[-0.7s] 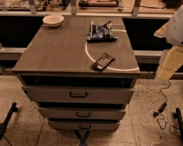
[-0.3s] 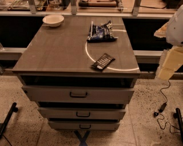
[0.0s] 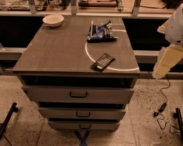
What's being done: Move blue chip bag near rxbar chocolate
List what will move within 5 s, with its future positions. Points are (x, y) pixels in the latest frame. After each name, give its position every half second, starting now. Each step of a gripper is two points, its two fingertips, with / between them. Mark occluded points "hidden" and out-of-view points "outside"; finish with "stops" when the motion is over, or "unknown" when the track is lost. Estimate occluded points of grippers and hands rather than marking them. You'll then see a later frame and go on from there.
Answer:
blue chip bag: (101, 33) (101, 33) (101, 33) (101, 33) (101, 33) (101, 33) (101, 33) (101, 31) (101, 29) (106, 25) (106, 28)
robot gripper with yellow fingers: (156, 76)/(158, 30) (152, 59)/(160, 21) (141, 46)/(152, 16) (128, 38)/(140, 14) (117, 34)/(129, 14) (111, 36)/(120, 20) (104, 39)/(110, 26) (105, 36)/(108, 30) (110, 30)/(110, 27) (117, 25)/(117, 23) (117, 28)/(117, 26)

